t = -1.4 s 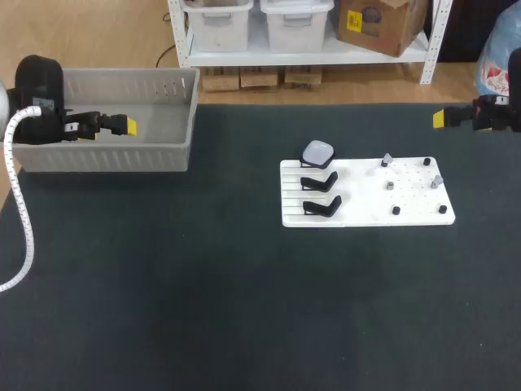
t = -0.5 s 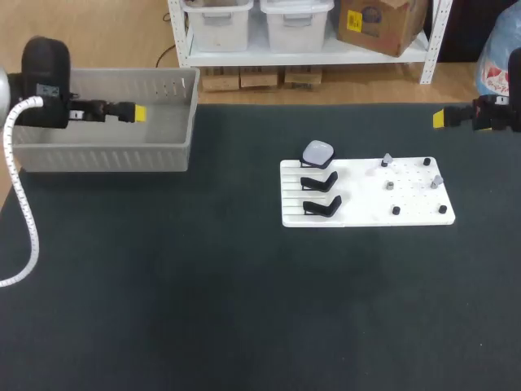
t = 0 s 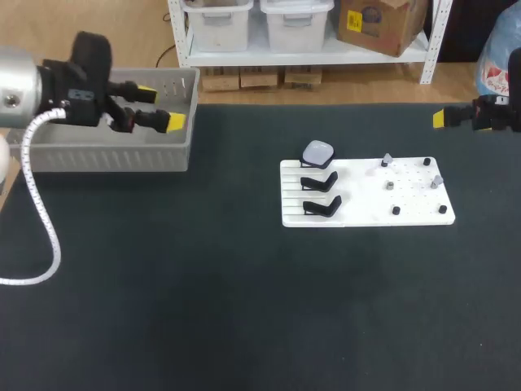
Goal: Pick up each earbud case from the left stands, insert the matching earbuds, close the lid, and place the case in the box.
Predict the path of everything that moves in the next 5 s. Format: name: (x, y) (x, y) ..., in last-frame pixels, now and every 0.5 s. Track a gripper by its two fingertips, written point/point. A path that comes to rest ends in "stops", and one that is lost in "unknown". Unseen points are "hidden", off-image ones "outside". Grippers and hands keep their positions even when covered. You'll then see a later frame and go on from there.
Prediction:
robot's left gripper: (159, 98)/(182, 122) (206, 107)/(211, 145) (214, 105)/(214, 141) (225, 110)/(228, 144) (255, 122)/(255, 156) (268, 133)/(268, 156) (279, 138)/(280, 164) (296, 143)/(296, 166) (305, 146)/(305, 165) (309, 148)/(309, 165) (313, 150)/(313, 164)

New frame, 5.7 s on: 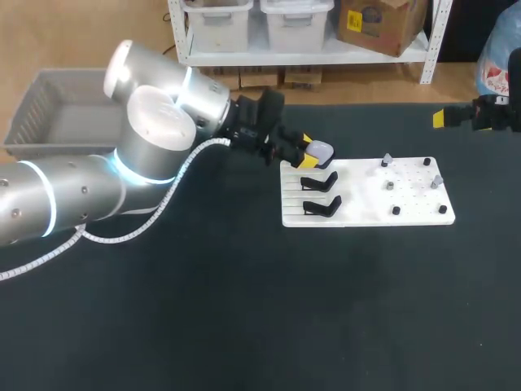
lavender earbud case: (318, 152) (318, 151) (315, 131) (315, 136) (317, 155) (317, 158) (318, 161) stops
robot's left gripper: (315, 150)/(315, 162) (316, 150)/(316, 158) (314, 126)/(314, 135) (316, 135)/(315, 144) (317, 156)/(317, 166) (315, 158)/(315, 169) (317, 162)/(317, 172) stops
robot's right gripper: (436, 123)/(473, 125) (436, 123)/(473, 125) (436, 123)/(473, 125) (436, 123)/(473, 125) (436, 123)/(473, 125) (436, 123)/(473, 125) (434, 126)/(471, 127) (403, 165)/(438, 159) (361, 184)/(398, 178) (329, 183)/(368, 177) (319, 177)/(359, 173)

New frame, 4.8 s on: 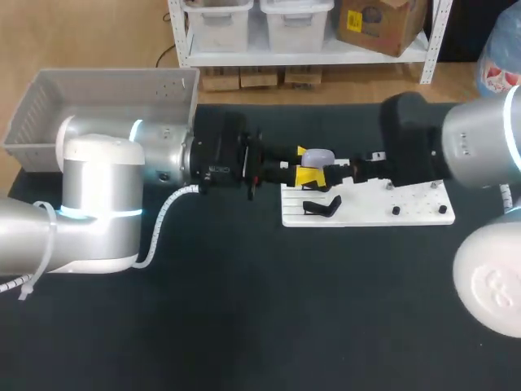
robot's right gripper: (320, 180)/(360, 175) (320, 175)/(359, 172) (321, 170)/(359, 168) (338, 144)/(376, 137) (391, 161)/(432, 146) (423, 177)/(468, 155) (420, 186)/(463, 164) (429, 182)/(449, 172) (432, 186)/(451, 176) (433, 187)/(449, 178) (433, 186)/(446, 179)

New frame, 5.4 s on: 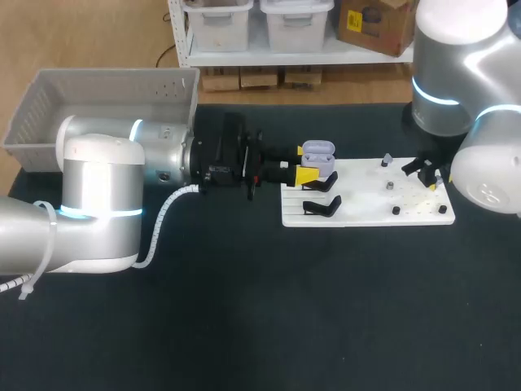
lavender earbud: (437, 181) (436, 178) (418, 172) (385, 168) (387, 165) (369, 160) (354, 157) (351, 156) (350, 152) (333, 153) (319, 153)
robot's right gripper: (433, 187)/(445, 180) (433, 182)/(441, 178) (415, 176)/(424, 174) (381, 170)/(392, 169) (380, 167)/(392, 166) (363, 162)/(374, 164) (351, 161)/(362, 164) (349, 160)/(360, 163) (354, 158)/(365, 161) (332, 159)/(341, 163) (321, 154)/(329, 159)

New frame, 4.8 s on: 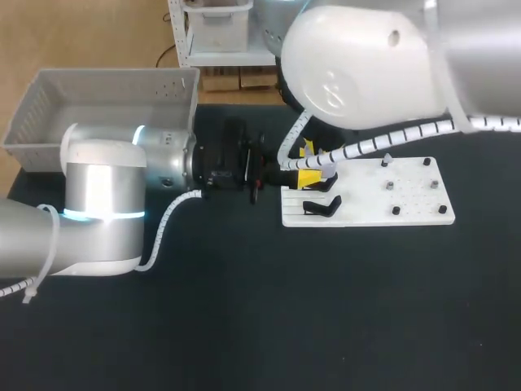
robot's right gripper: (322, 155)/(330, 160) (319, 155)/(327, 160) (320, 155)/(328, 160) (321, 154)/(329, 159) (324, 154)/(332, 159) (320, 155)/(332, 163) (328, 152)/(350, 163) (391, 146)/(419, 156) (393, 153)/(416, 157) (390, 160)/(412, 164) (380, 161)/(402, 168)

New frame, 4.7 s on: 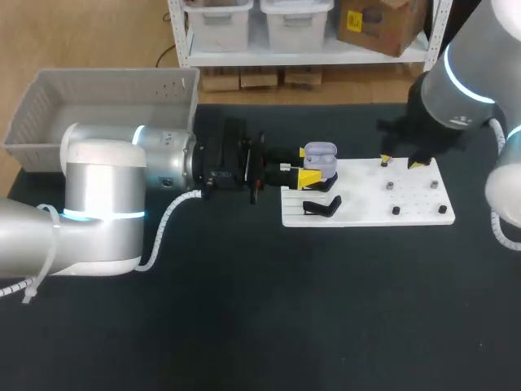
lavender earbud: (388, 159) (388, 159) (388, 159) (388, 159) (388, 157) (393, 145) (397, 133) (386, 137) (362, 143) (338, 147) (322, 150)
robot's right gripper: (387, 160)/(409, 165) (378, 159)/(399, 167) (380, 162)/(396, 168) (382, 162)/(394, 167) (383, 161)/(391, 164) (388, 146)/(397, 150) (392, 133)/(402, 137) (375, 146)/(386, 148) (359, 145)/(370, 145) (330, 148)/(341, 149) (316, 154)/(326, 154)

